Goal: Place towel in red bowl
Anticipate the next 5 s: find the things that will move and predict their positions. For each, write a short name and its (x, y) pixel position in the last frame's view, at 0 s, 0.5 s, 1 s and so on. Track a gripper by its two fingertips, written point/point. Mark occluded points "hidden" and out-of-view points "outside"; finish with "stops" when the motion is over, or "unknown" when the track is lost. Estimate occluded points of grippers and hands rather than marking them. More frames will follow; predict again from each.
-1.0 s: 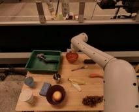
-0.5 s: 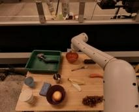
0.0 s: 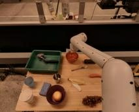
small pale blue-white towel: (70, 52) (69, 52) (70, 56) (71, 58) stops
robot's right gripper: (72, 53)/(70, 46) (71, 55)/(68, 43) stops

